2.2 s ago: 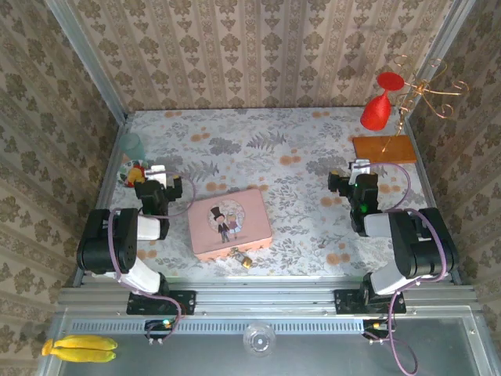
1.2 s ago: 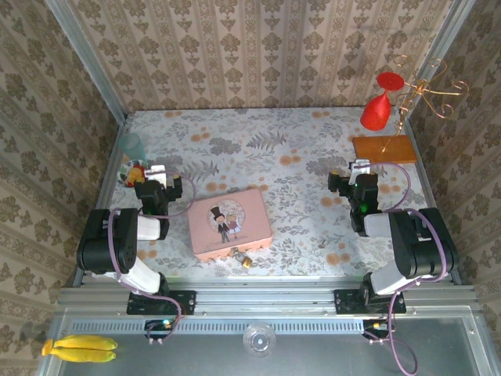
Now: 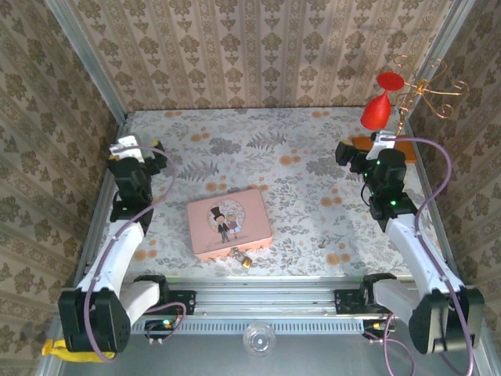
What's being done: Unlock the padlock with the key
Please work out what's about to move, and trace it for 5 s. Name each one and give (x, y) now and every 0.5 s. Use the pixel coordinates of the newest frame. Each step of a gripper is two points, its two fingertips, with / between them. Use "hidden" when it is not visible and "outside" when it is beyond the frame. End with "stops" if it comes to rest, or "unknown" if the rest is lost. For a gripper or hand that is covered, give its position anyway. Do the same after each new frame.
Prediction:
small metal key: (322, 244) (322, 244) (322, 244) hidden hidden hidden hidden hidden hidden hidden (299, 190)
robot's left gripper: (121, 152)/(152, 143) (138, 174)/(159, 160) (211, 193)/(236, 201) (219, 202)/(245, 213) (214, 201)/(241, 211) (213, 200)/(240, 210) (213, 199)/(240, 210) (212, 199)/(239, 209) (212, 200)/(239, 210) (211, 199)/(238, 208) (218, 185)/(242, 186)
robot's right gripper: (345, 143)/(374, 147) (348, 160)/(371, 172) (322, 198)/(344, 208) (321, 240)/(336, 249) (319, 246)/(329, 252) (320, 245)/(327, 249) (322, 247)/(327, 250) (321, 245)/(324, 247) (321, 243)/(323, 244) (312, 220)/(313, 220) (298, 197)/(299, 197)

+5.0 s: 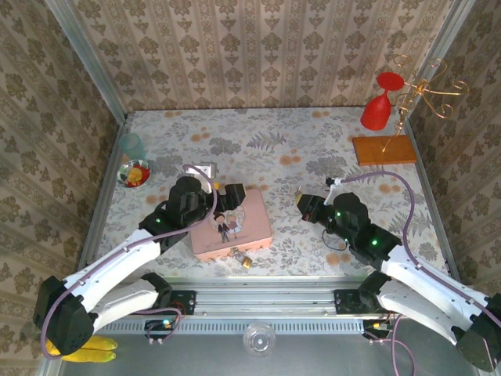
small metal key: (299, 190) (287, 191) (275, 191) (269, 192) (268, 193) hidden hidden (265, 184) hidden hidden hidden
robot's left gripper: (219, 184)/(242, 186) (233, 183)/(252, 184) (249, 184)/(265, 186) (253, 183)/(266, 186) (258, 185)/(270, 190) (265, 187)/(273, 192) (267, 184)/(268, 184) (256, 179)/(256, 179) (237, 182)/(238, 181) stops
robot's right gripper: (298, 197)/(299, 197) (289, 191)/(289, 191) (271, 197)/(271, 196) (269, 196)/(270, 196) (267, 199)/(267, 198) (264, 198)/(265, 198) (265, 198)/(265, 198) (273, 196)/(277, 193) (279, 197)/(289, 191) (277, 198)/(290, 190) (291, 207)/(310, 196)

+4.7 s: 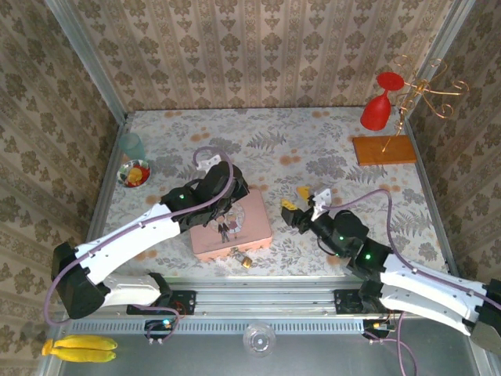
small metal key: hidden hidden hidden hidden hidden hidden hidden (264, 198) (264, 193) (263, 187) (263, 186)
robot's left gripper: (241, 181)/(241, 181) (243, 184)/(243, 183) (243, 183)/(243, 183) (249, 186)/(250, 185) (258, 190)/(258, 190) (261, 192)/(261, 192) (262, 193)/(262, 193) (262, 191)/(263, 191) (246, 186)/(257, 179) (248, 175)/(262, 173) (261, 184)/(272, 182)
robot's right gripper: (282, 200)/(297, 190) (294, 208)/(316, 197) (287, 213)/(303, 201) (262, 213)/(275, 199) (258, 207)/(266, 199) (260, 203)/(266, 198) (260, 202)/(265, 197) (263, 199)/(264, 199) (262, 196)/(263, 196) stops

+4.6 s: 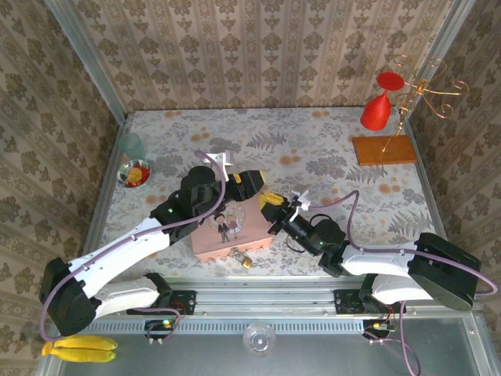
small metal key: (263, 186) (263, 187) (264, 188) (264, 189) (260, 193) (258, 192) (260, 190) (267, 188) (273, 186) (285, 190) (301, 196)
robot's left gripper: (250, 175)/(263, 174) (261, 184)/(271, 182) (264, 179)/(266, 179) (265, 178)/(265, 178) (259, 180)/(260, 180) (257, 177)/(257, 177) (257, 177)/(257, 177) (257, 178)/(258, 178) (238, 181)/(250, 175) (214, 202)/(235, 200) (215, 238)/(238, 241)
robot's right gripper: (262, 196)/(262, 195) (264, 194)/(264, 193) (263, 195)/(263, 194) (261, 196)/(262, 196) (257, 200)/(262, 196) (256, 198)/(260, 194) (257, 196)/(261, 193) (257, 193)/(258, 193) (265, 191)/(266, 190) (301, 194)/(301, 194) (315, 203)/(315, 202)

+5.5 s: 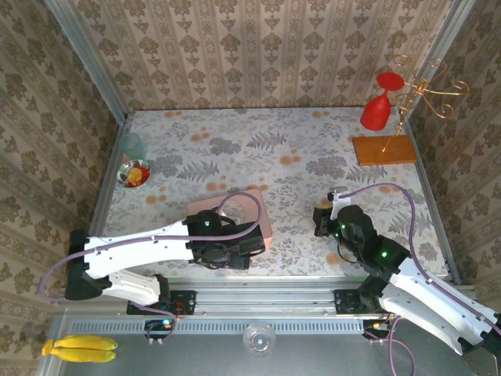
pink tin box: (230, 224) (230, 218) (229, 212) (231, 201) (232, 188) (233, 183) (233, 183) (233, 183) (234, 183) (235, 181) (236, 178)
brass padlock: hidden hidden (236, 251) hidden hidden hidden hidden hidden hidden (243, 218) (246, 214)
small metal key: (317, 203) (316, 206) (315, 208) (313, 210) (310, 211) (307, 212) (303, 213) (301, 213) (298, 213) (293, 213) (282, 214)
robot's left gripper: (217, 257)/(240, 259) (222, 262)/(245, 263) (222, 249)/(244, 250) (227, 217)/(247, 217) (224, 215)/(244, 217) (225, 219)/(243, 221) (229, 218)/(243, 219) (235, 220)/(242, 221) (236, 220)/(240, 220) (238, 220)/(241, 220) (244, 214)/(246, 214)
robot's right gripper: (316, 207)/(316, 207) (315, 209)/(316, 209) (316, 212)/(317, 212) (314, 214)/(314, 214) (312, 215)/(312, 215) (307, 214)/(307, 214) (303, 216)/(304, 216) (302, 215)/(302, 215) (300, 216)/(301, 216) (295, 217)/(296, 217) (286, 219)/(286, 219)

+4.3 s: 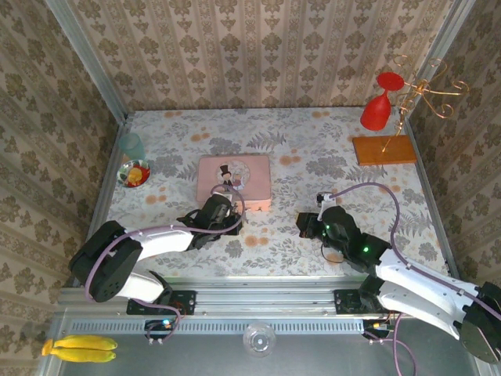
pink tin box: (234, 183) (236, 179) (237, 176) (238, 172) (234, 165) (231, 157) (227, 151) (226, 148) (224, 145) stops
brass padlock: (241, 220) (245, 216) (248, 211) (251, 206) (249, 197) (247, 188) (246, 180) (245, 176) (244, 172) (244, 170) (243, 168)
small metal key: (297, 212) (286, 213) (276, 215) (267, 214) (264, 204) (260, 195) (257, 187) (256, 185) (255, 183) (253, 178) (250, 172)
robot's left gripper: (237, 220)/(240, 220) (241, 218)/(243, 217) (248, 208)/(249, 207) (250, 205)/(251, 204) (250, 197)/(251, 196) (247, 186)/(248, 185) (243, 177)/(244, 176) (243, 174)/(244, 173) (243, 170)/(243, 169) stops
robot's right gripper: (298, 215)/(298, 215) (290, 220)/(290, 220) (279, 221)/(280, 221) (269, 216)/(269, 217) (267, 204)/(268, 205) (265, 195)/(265, 195) (260, 189)/(260, 189) (257, 185)/(258, 186) (257, 185)/(257, 186) (256, 180)/(257, 181) (254, 173)/(254, 173)

